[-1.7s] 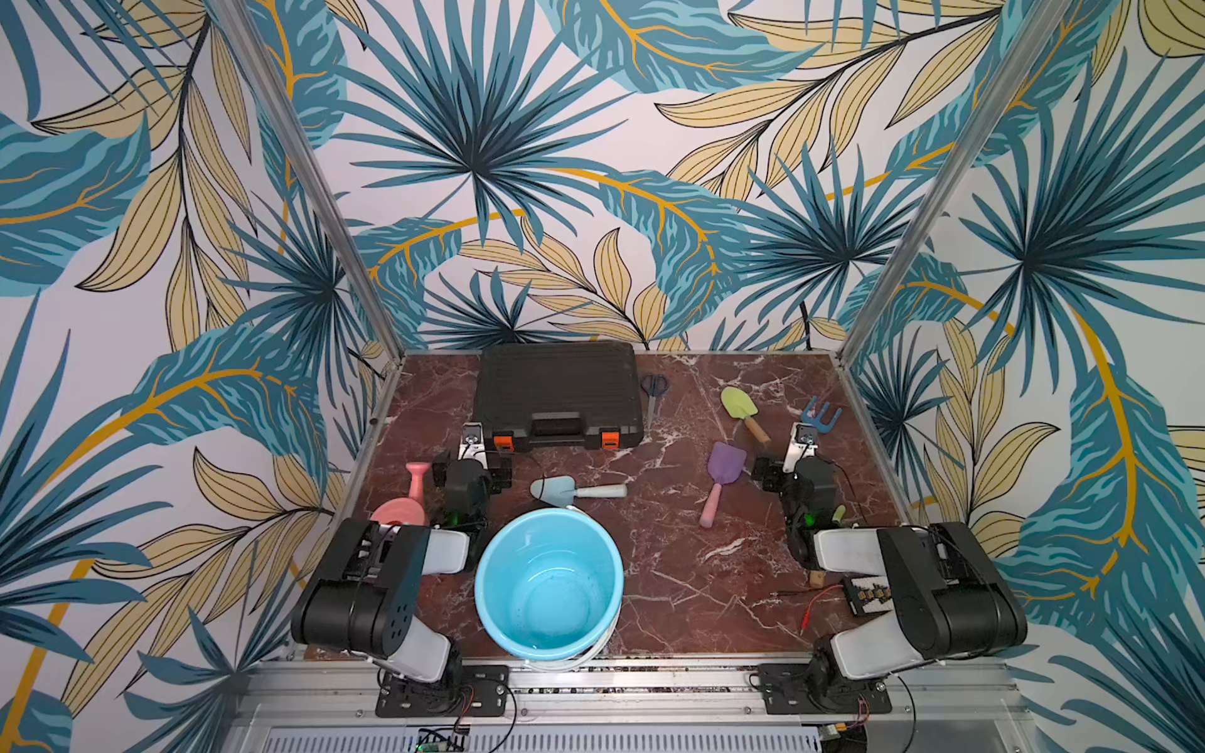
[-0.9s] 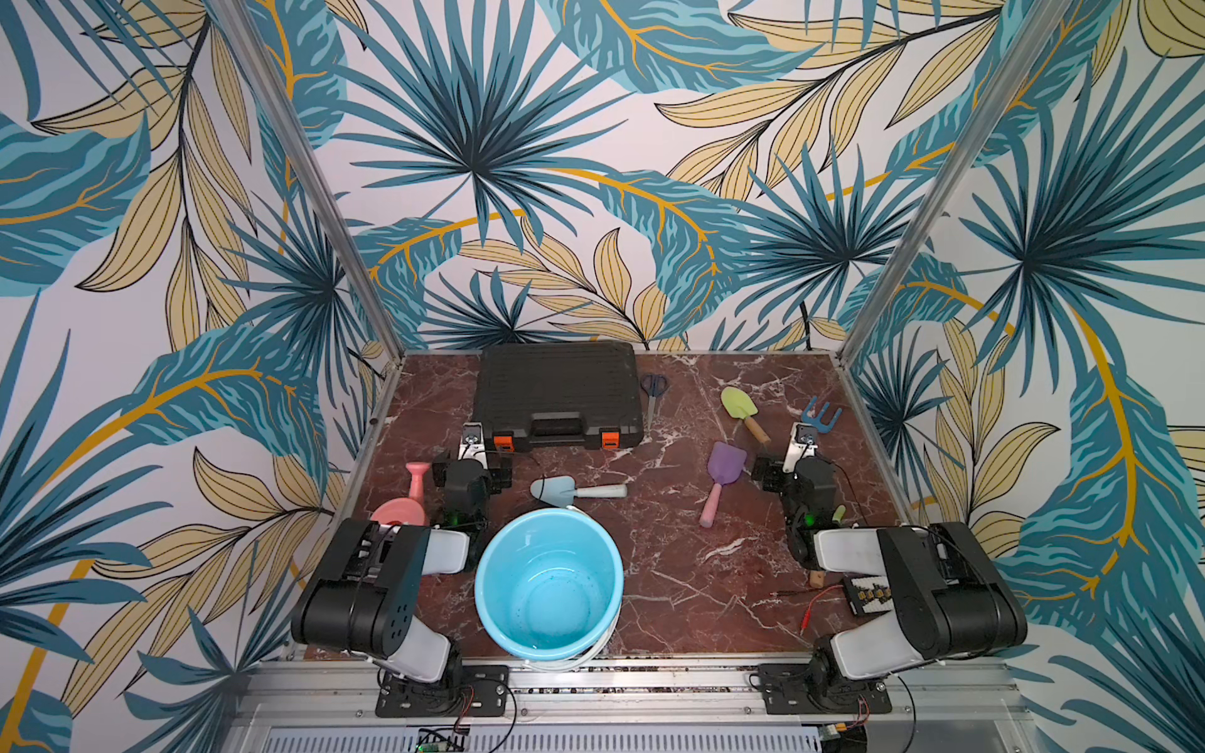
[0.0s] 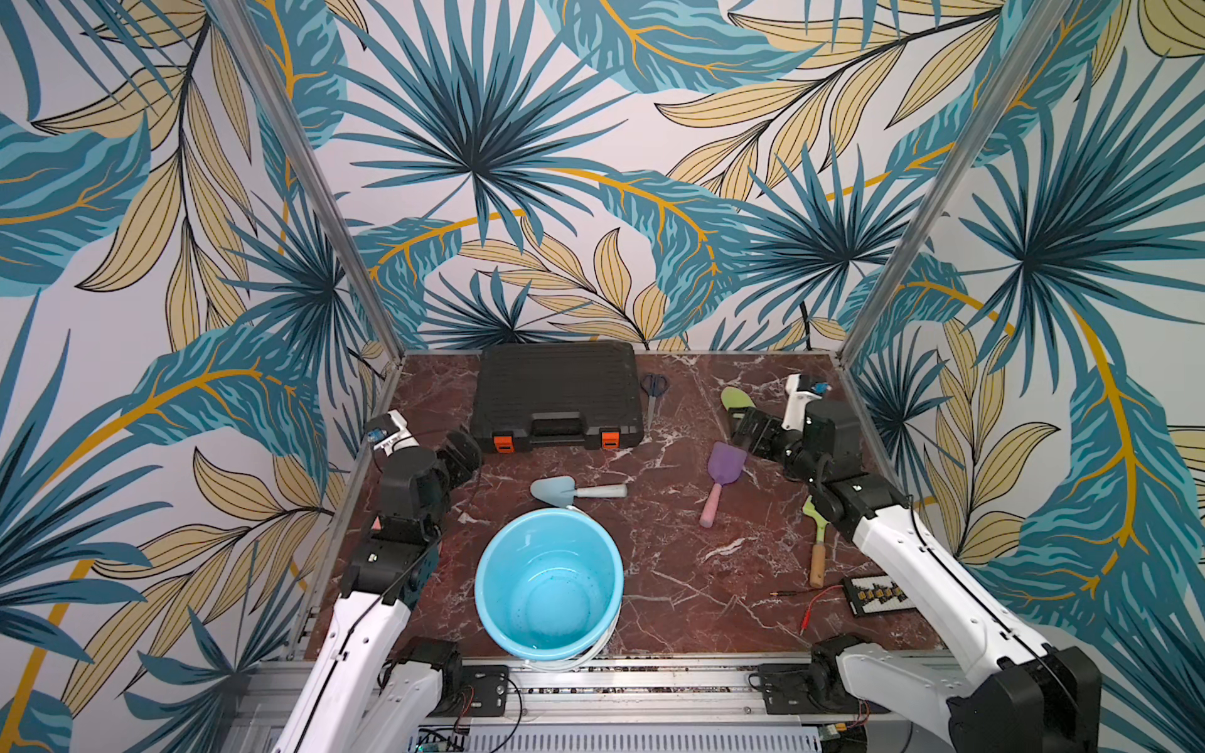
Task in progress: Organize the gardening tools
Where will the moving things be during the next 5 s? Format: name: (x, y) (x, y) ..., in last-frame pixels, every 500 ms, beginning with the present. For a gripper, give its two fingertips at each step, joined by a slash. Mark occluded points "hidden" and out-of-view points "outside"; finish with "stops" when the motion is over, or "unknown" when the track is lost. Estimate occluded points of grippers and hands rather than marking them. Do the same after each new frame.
light blue bucket: (550, 585) (554, 585) (558, 585) (589, 562) (645, 468) (688, 379) (710, 383) (759, 401) (747, 399) (721, 399) (695, 401)
green trowel with wooden handle: (746, 414) (746, 414) (746, 414) (746, 414) (746, 414) (746, 414) (748, 415) hidden (789, 424) stops
robot's left gripper: (416, 454)/(464, 426) (436, 480)/(482, 457) stops
robot's right gripper: (730, 411)/(771, 424) (616, 499)/(655, 481) (590, 539)/(612, 523) (622, 523)/(629, 517) (721, 427)/(729, 425) (729, 361)/(736, 362) (758, 380)/(764, 382) (813, 405)/(820, 407) (792, 395)/(799, 398) (760, 396)/(767, 398) (736, 391)/(752, 395)

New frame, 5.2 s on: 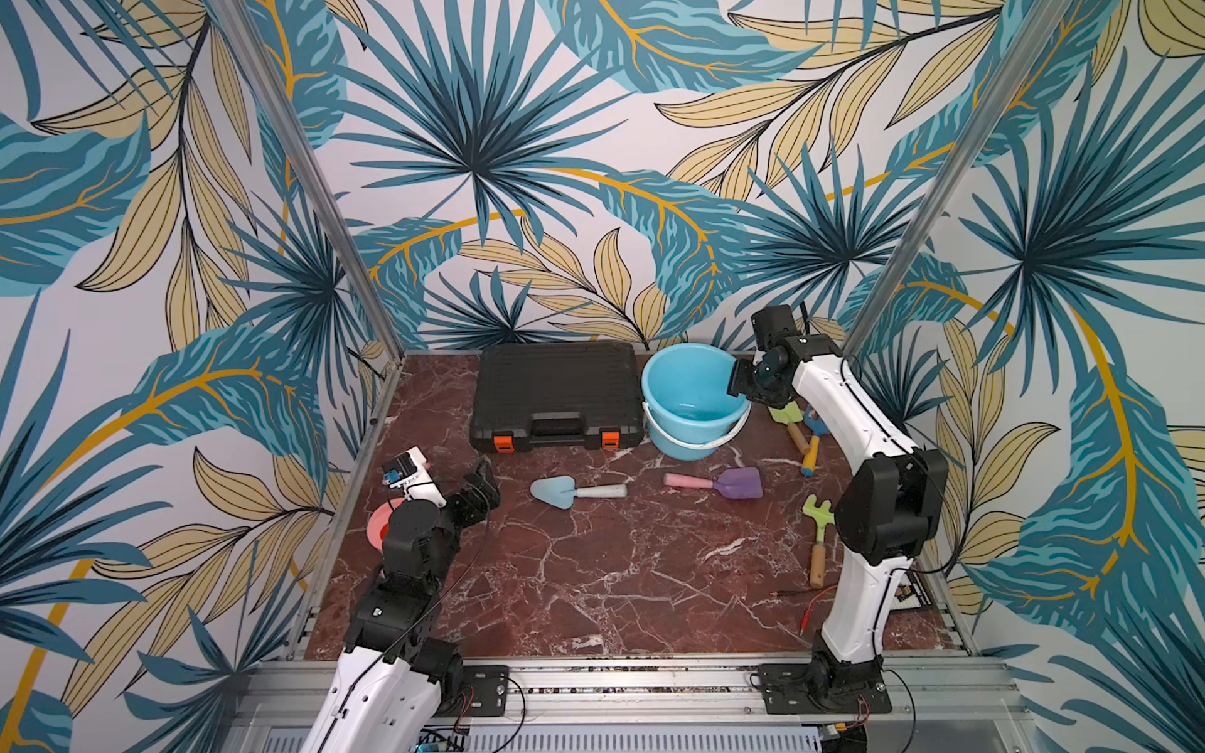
pink watering can: (399, 516) (399, 516) (399, 516) (399, 516) (424, 501) (432, 496) (432, 494) (458, 491) (597, 441) (715, 406) (772, 391)
robot's left gripper: (442, 480)/(488, 460) (441, 490)/(487, 467) (397, 534)/(445, 497) (361, 566)/(404, 518) (409, 533)/(451, 498) (431, 536)/(472, 508) (437, 543)/(458, 529) (470, 534)/(480, 529) (587, 477)/(598, 477) (709, 442)/(721, 445) (763, 431)/(774, 434)
robot's right gripper: (732, 389)/(760, 397) (718, 416)/(763, 427) (671, 461)/(711, 457) (659, 472)/(699, 465) (656, 475)/(696, 467) (653, 478)/(693, 470) (653, 478)/(693, 470) (653, 476)/(694, 469) (718, 449)/(769, 454) (801, 448)/(858, 473) (829, 454)/(885, 485)

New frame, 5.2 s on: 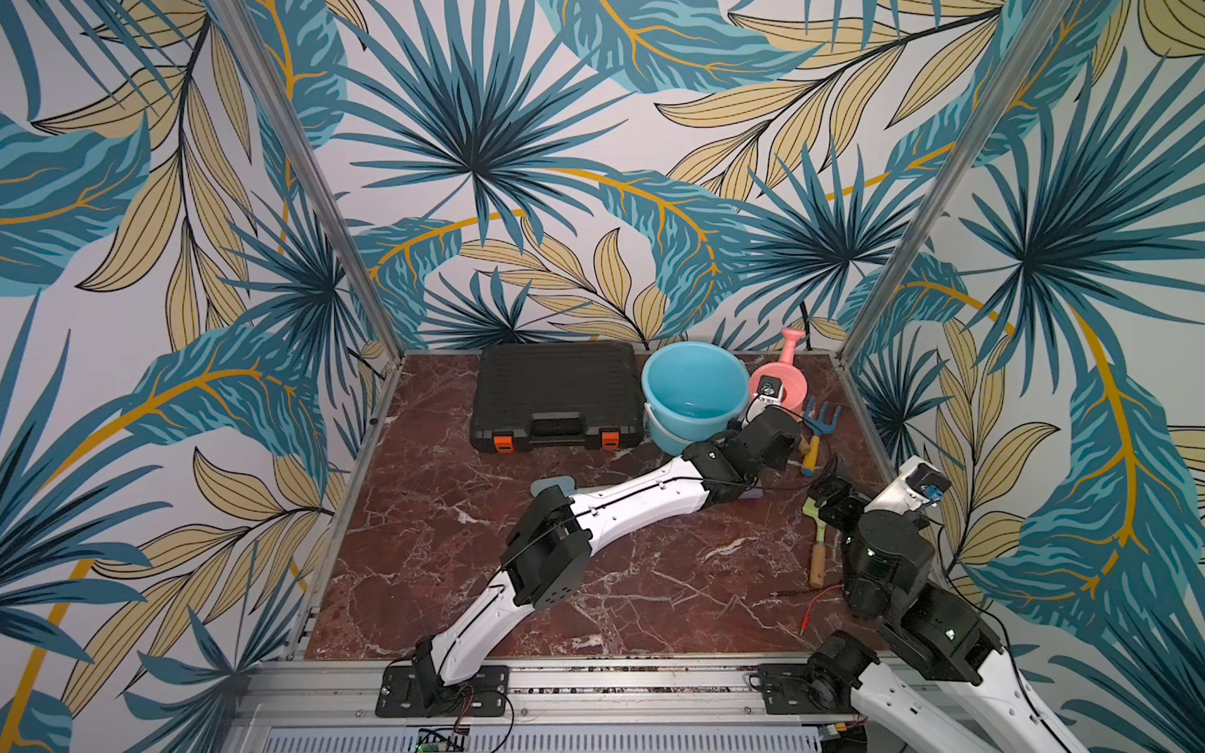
pink watering can: (778, 386) (773, 406) (777, 418) (776, 421) (774, 424) (774, 424) (774, 423) (776, 420) (772, 416) (765, 411) (763, 409)
robot's left gripper: (767, 423)/(777, 426) (761, 443)/(771, 445) (750, 449)/(771, 454) (747, 447)/(794, 459) (721, 451)/(776, 465) (641, 466)/(695, 480) (585, 470)/(635, 486) (561, 463)/(616, 473) stops
robot's right gripper: (834, 455)/(890, 486) (838, 456)/(893, 488) (837, 456)/(892, 488) (835, 456)/(890, 487) (829, 454)/(884, 485) (777, 452)/(833, 470) (743, 444)/(785, 453) (746, 441)/(778, 447) (761, 444)/(774, 445) stops

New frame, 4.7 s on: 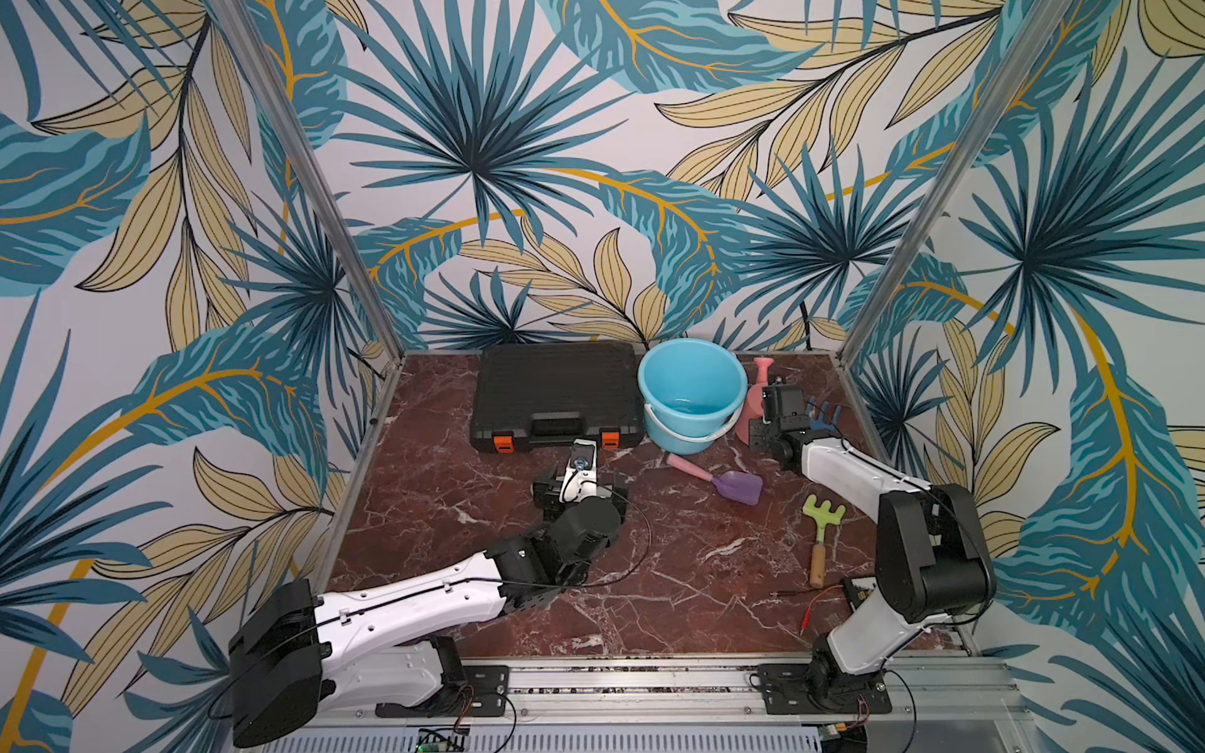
light blue trowel with white handle: hidden hidden (574, 491) (574, 491) (574, 491) (574, 492) (575, 493) (581, 486) (589, 464) (590, 460) (598, 446)
robot's left gripper: (558, 464)/(614, 472) (558, 464)/(614, 472) (559, 465)/(615, 473) (533, 464)/(586, 462) (478, 481)/(528, 462) (479, 481)/(529, 463) (484, 481)/(534, 463) (502, 477)/(551, 463) (538, 463)/(570, 455) (566, 453)/(577, 449) (580, 439)/(581, 439)
robot's right gripper: (765, 430)/(775, 430) (765, 437)/(781, 437) (760, 430)/(798, 439) (699, 457)/(743, 458) (599, 483)/(637, 459) (585, 505)/(614, 478) (594, 520)/(602, 511) (598, 513)/(606, 504) (607, 501)/(617, 491) (608, 500)/(617, 491) (611, 503)/(639, 475)

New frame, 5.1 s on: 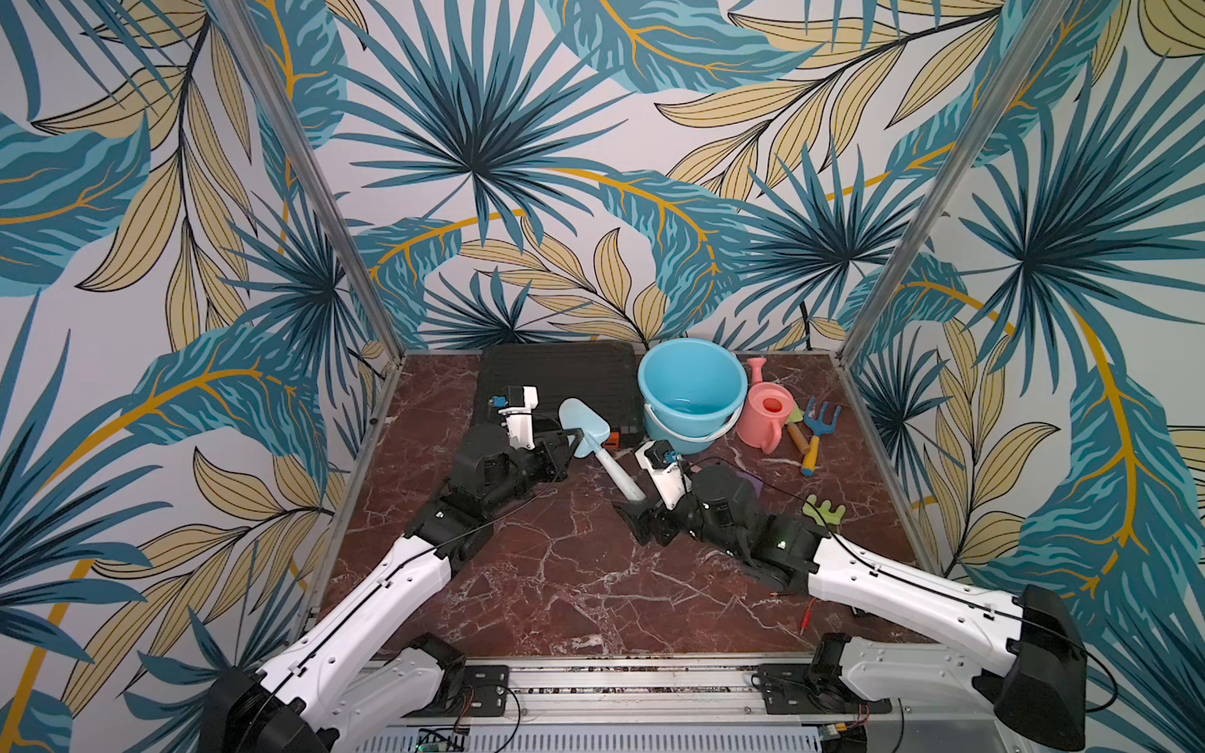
light blue trowel with white handle: (599, 444) (627, 375) (672, 345) hidden hidden hidden hidden (685, 393) stops
robot's left gripper: (580, 433)/(582, 433) (609, 360)/(611, 360) (663, 316)/(665, 316) (693, 354)/(695, 355) (679, 362)/(707, 377) (650, 361)/(694, 378) (576, 447)/(623, 461) (542, 476)/(591, 485) stops
robot's right gripper: (614, 504)/(648, 471) (696, 469)/(752, 458) (725, 462)/(785, 461) (728, 462)/(789, 462) (728, 463)/(788, 463) (727, 465)/(785, 467) (743, 478)/(787, 488) (742, 494)/(772, 511) (746, 481)/(764, 499) (745, 484)/(748, 487) (749, 480)/(750, 481)

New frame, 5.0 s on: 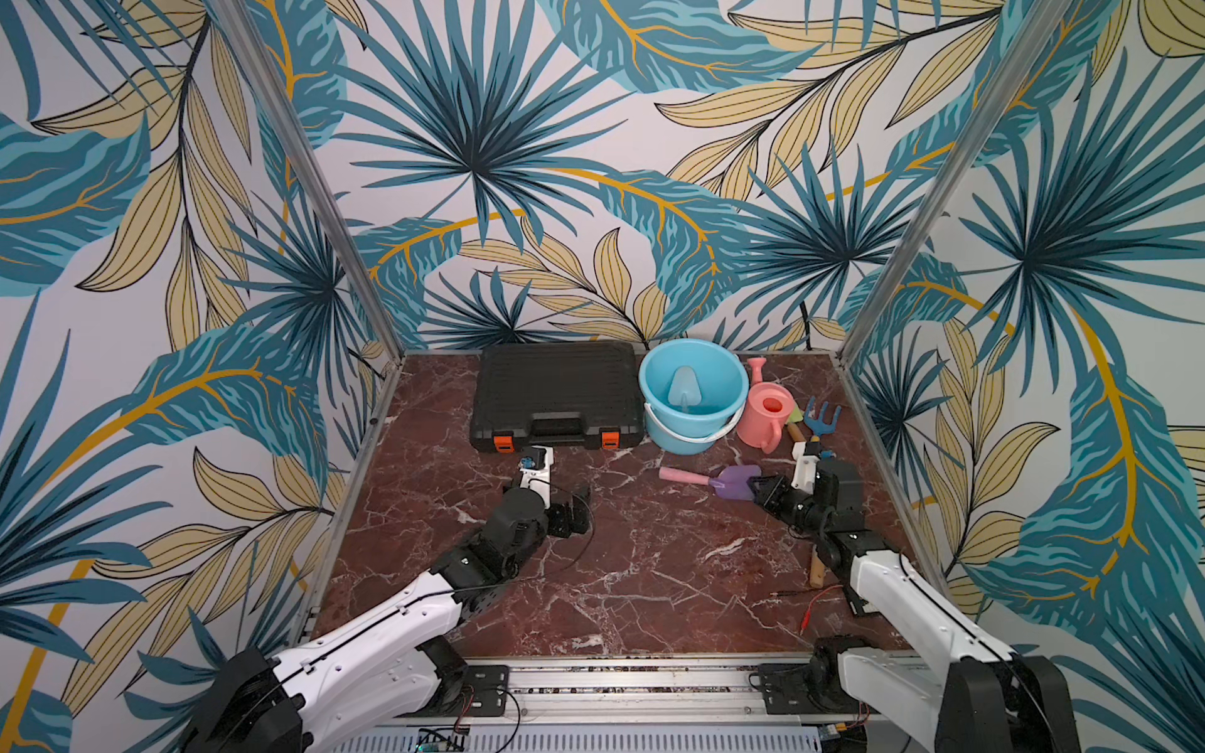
purple shovel with pink handle: (716, 480) (689, 471) (707, 411) (712, 381) (707, 397) stops
robot's right gripper: (749, 481)/(750, 482) (727, 462)/(729, 463) (761, 365)/(763, 365) (724, 359)/(726, 358) (701, 382)/(719, 375) (729, 367)/(782, 362) (782, 438)/(834, 452) (793, 482)/(841, 506) (784, 518)/(823, 549) (775, 525)/(805, 550) (777, 534)/(785, 542)

